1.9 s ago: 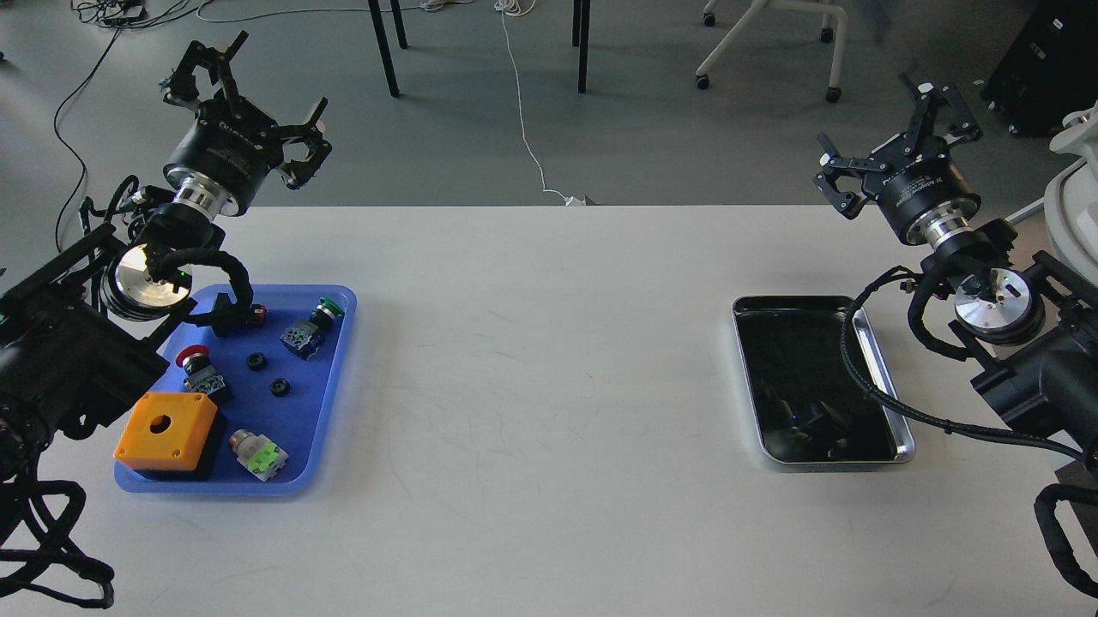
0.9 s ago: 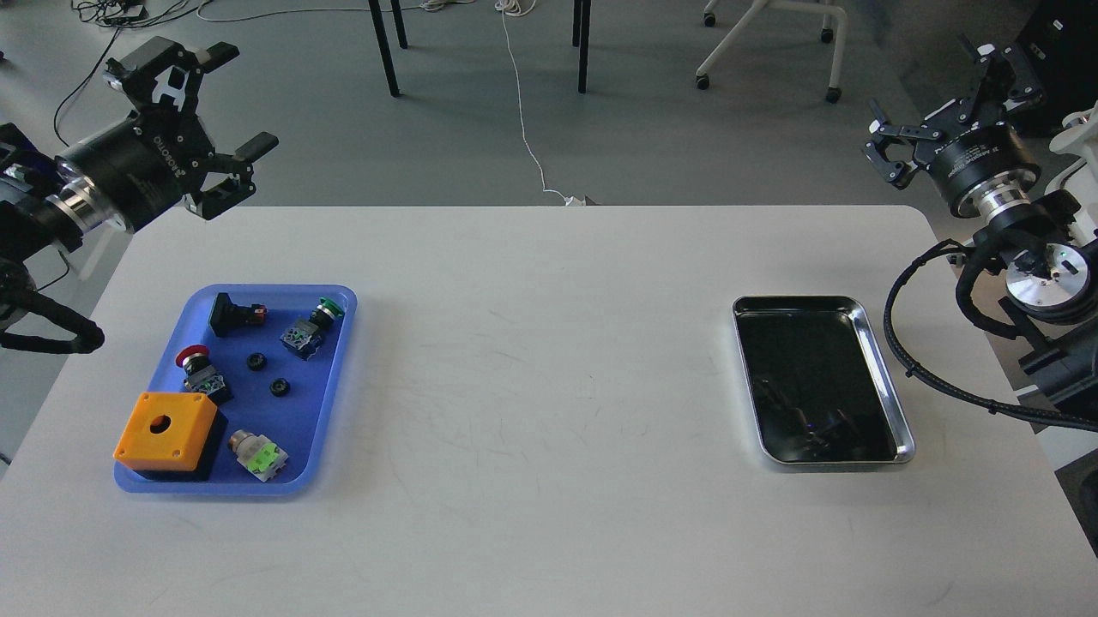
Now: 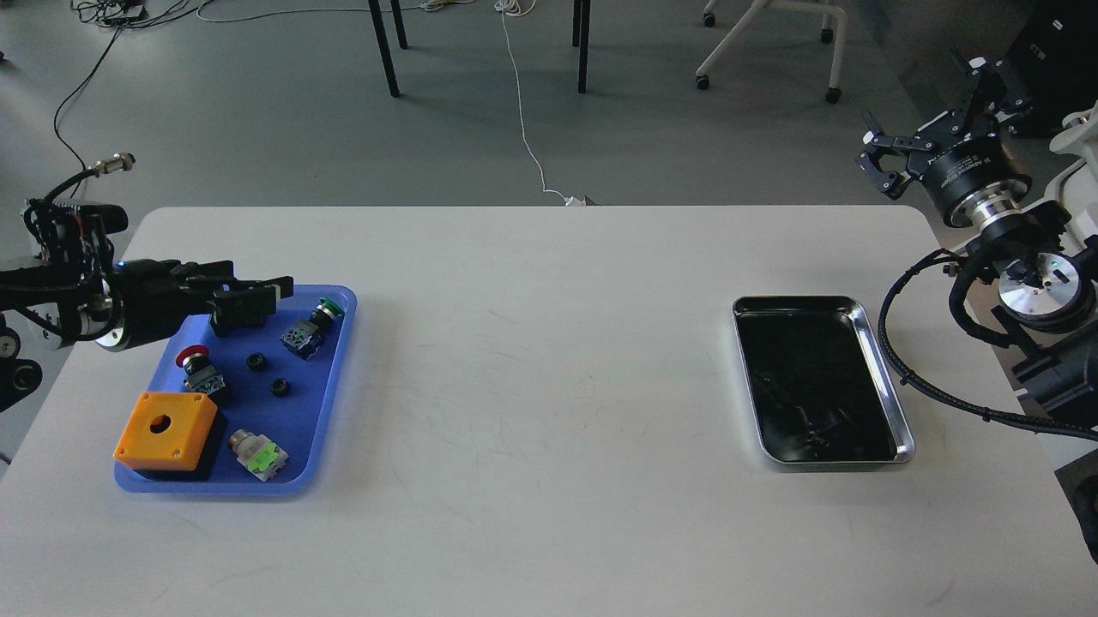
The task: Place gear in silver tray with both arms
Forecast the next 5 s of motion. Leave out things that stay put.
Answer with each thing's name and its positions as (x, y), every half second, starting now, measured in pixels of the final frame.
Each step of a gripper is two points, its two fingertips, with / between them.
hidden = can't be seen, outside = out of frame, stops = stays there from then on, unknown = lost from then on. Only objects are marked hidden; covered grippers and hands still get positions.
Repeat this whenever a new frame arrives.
small black gear: (256, 362) (256, 362) (256, 362) (256, 362) (261, 365) (262, 364) (261, 305) (463, 248) (619, 340) (631, 409) (624, 421)
robot's left gripper: (287, 273)/(234, 265) (275, 344)/(231, 325) (268, 354)/(237, 339) (267, 366)/(243, 354) (271, 368)/(250, 357) (266, 369)/(254, 363) (256, 306)/(244, 298) (486, 221)/(477, 209) (655, 368)/(647, 354) (641, 410)/(633, 395) (633, 437)/(622, 410)
robot's right gripper: (950, 53)/(870, 110) (946, 65)/(867, 121) (945, 68)/(866, 124) (942, 72)/(864, 127) (942, 73)/(864, 128) (942, 74)/(864, 129) (941, 73)/(864, 128) (968, 77)/(888, 132) (1034, 135)/(953, 192) (1053, 147)/(972, 205) (1044, 147)/(963, 206)

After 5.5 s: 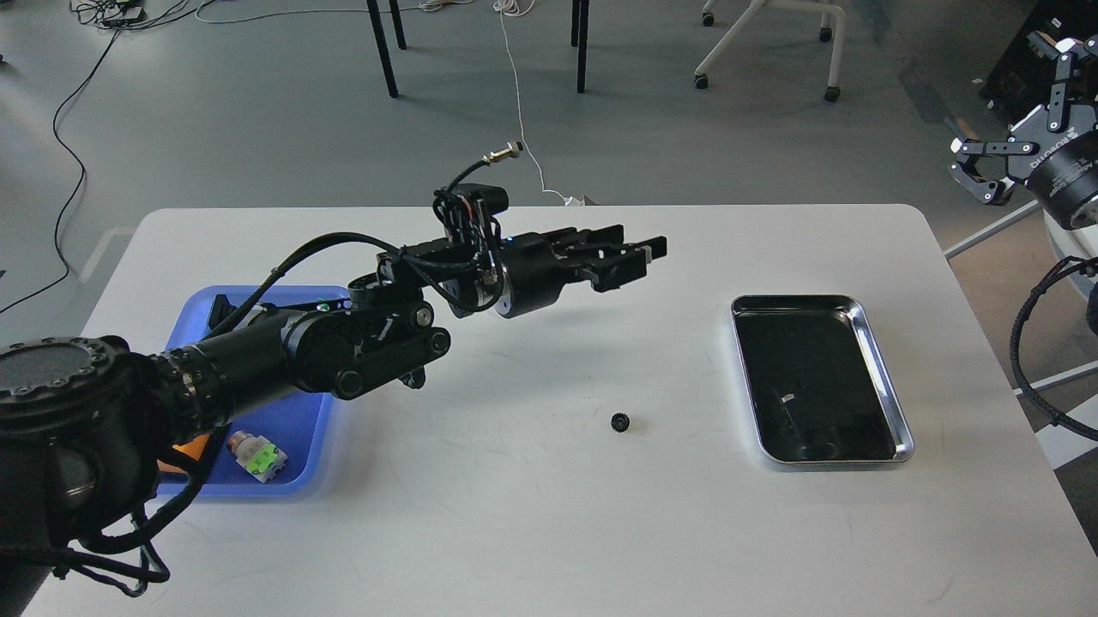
small black gear: (621, 422) (621, 422) (621, 422) (621, 422) hidden hidden (621, 422) (621, 422) (605, 398) (753, 388) (821, 400)
robot's left gripper: (647, 208)/(601, 208) outside/(372, 4) outside/(195, 6) outside/(226, 35) outside/(251, 64) outside/(246, 62) outside/(245, 66) outside/(244, 69) (162, 10)/(240, 80) outside/(231, 67) (159, 1)/(238, 73)
robot's right gripper: (1019, 17)/(942, 97) outside/(801, 28) (464, 210)/(528, 218) (575, 415)/(620, 378) (609, 434)/(638, 409) (616, 430)/(637, 411) (614, 422)/(635, 405) (618, 427)/(629, 418) (608, 393)/(616, 385) (767, 369)/(775, 361) (838, 437)/(851, 426)

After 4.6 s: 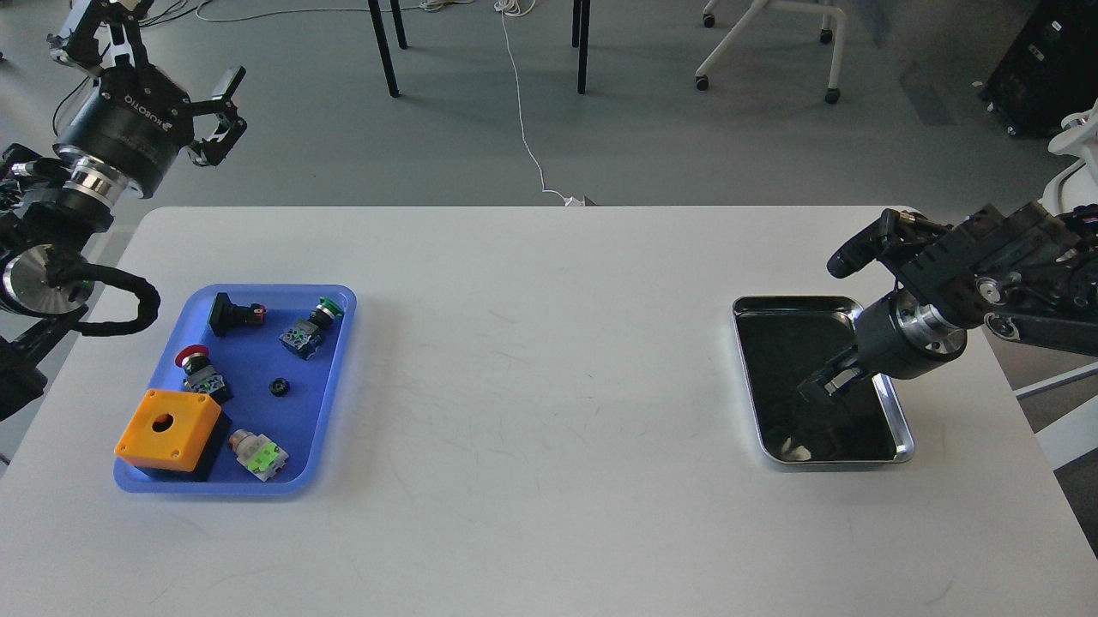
small black gear: (815, 387) (824, 405) (833, 423) stops
robot's left gripper: outside/(231, 68) (162, 3)/(240, 75) outside/(233, 69) outside/(237, 41) (264, 30)/(285, 109) (341, 239)/(295, 241) (303, 363)/(271, 323) (311, 385)/(286, 353) (301, 398)/(278, 369) (288, 389)/(266, 363) (290, 396)/(268, 371)
robot's right gripper: (811, 396)/(820, 389) (833, 440)/(853, 422) (805, 384)/(849, 356) (710, 144)/(755, 164) outside/(737, 47) (850, 14)/(783, 78) (875, 67)/(802, 120) stops

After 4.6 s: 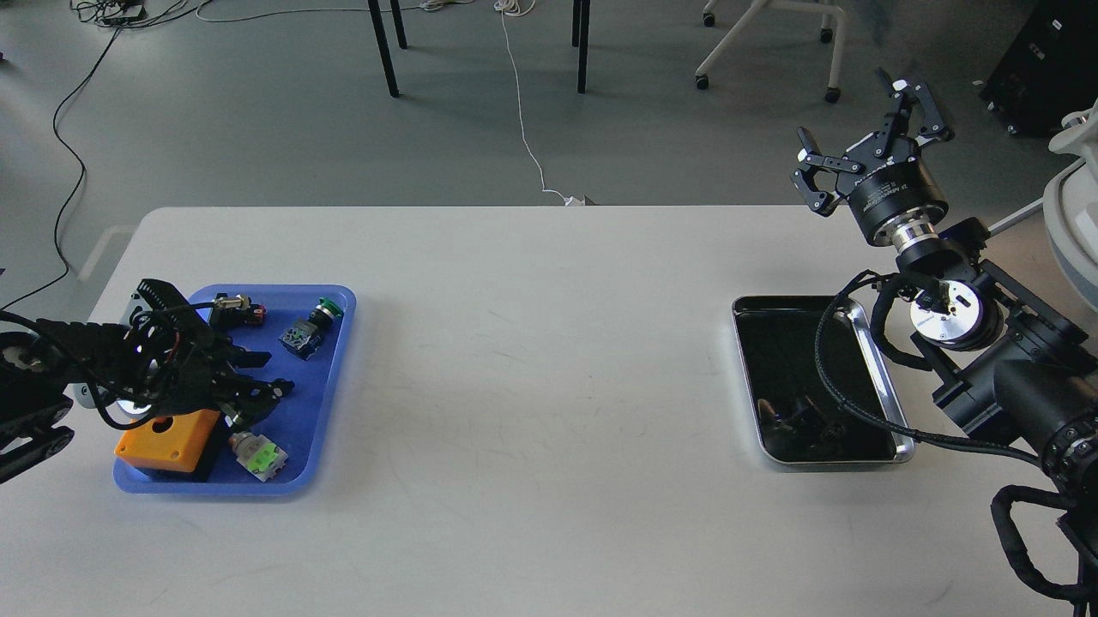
small black gear: (280, 387) (280, 387) (280, 387) (282, 375) (315, 326) (483, 305) (618, 337) (613, 362) (608, 387) (607, 395) (607, 396)
robot's left gripper: (289, 389)/(267, 363) (291, 399)/(268, 374) (296, 398)/(279, 378) (297, 396)/(287, 384) (304, 323)/(294, 310) (510, 314)/(503, 298) (646, 355)/(639, 340) (617, 393)/(609, 379) (617, 399)/(608, 381) (625, 417)/(602, 374) (703, 214)/(654, 225)
robot's right gripper: (874, 73)/(802, 126) (869, 72)/(797, 125) (867, 72)/(796, 126) (868, 72)/(796, 126) (875, 69)/(803, 123) (933, 74)/(855, 132) (1005, 136)/(927, 192) (1011, 132)/(933, 189) (1008, 131)/(929, 189) (1006, 126)/(927, 184) (968, 38)/(893, 111)

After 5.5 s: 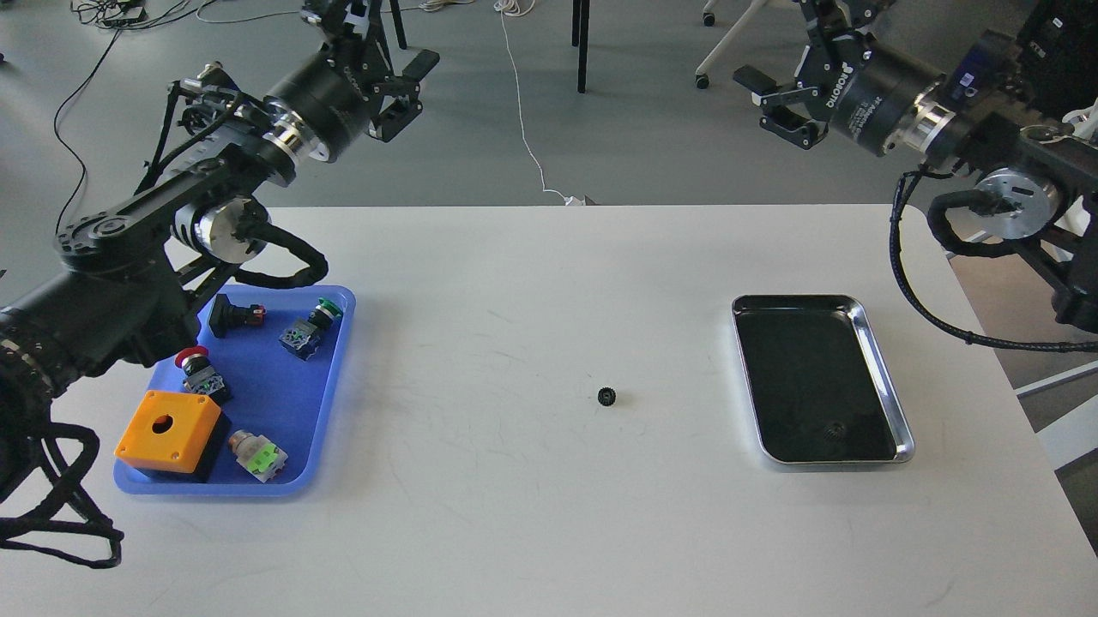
small black gear: (607, 396) (607, 396) (607, 396) (607, 396) hidden (607, 396) (607, 396) (607, 398) (606, 385) (623, 316) (786, 311)
robot's left gripper: outside/(406, 47) (191, 37)/(265, 101) (185, 38)/(262, 101) (190, 49)/(265, 110) (182, 47)/(258, 109) (168, 54)/(244, 116) (167, 55)/(243, 117) stops
robot's right gripper: outside/(716, 69) (507, 199)/(564, 204) (588, 355)/(628, 311) (598, 395)/(630, 359) (590, 396)/(617, 366) (592, 403)/(614, 378) (595, 409)/(613, 389) (600, 407)/(609, 397) (605, 401)/(612, 392) (630, 305)/(639, 296) (792, 334)/(803, 328)

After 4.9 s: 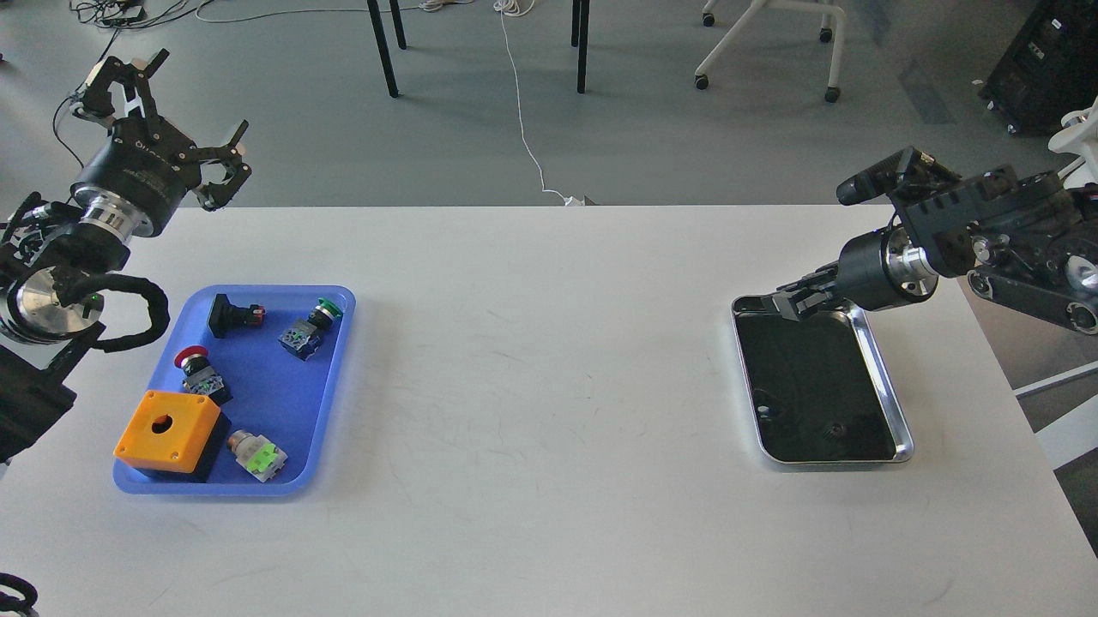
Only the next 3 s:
small black gear: (784, 303) (799, 370) stops
robot's left gripper: (163, 61)/(238, 123) (173, 66)/(247, 128) (169, 65)/(243, 127) (167, 27)/(244, 93) (199, 4)/(273, 72) outside/(312, 54) (217, 53)/(300, 92)
robot's right gripper: (783, 321)/(794, 314) (803, 370)/(817, 362) (782, 375)/(828, 349) (770, 124)/(822, 126) outside outside outside/(831, 22)

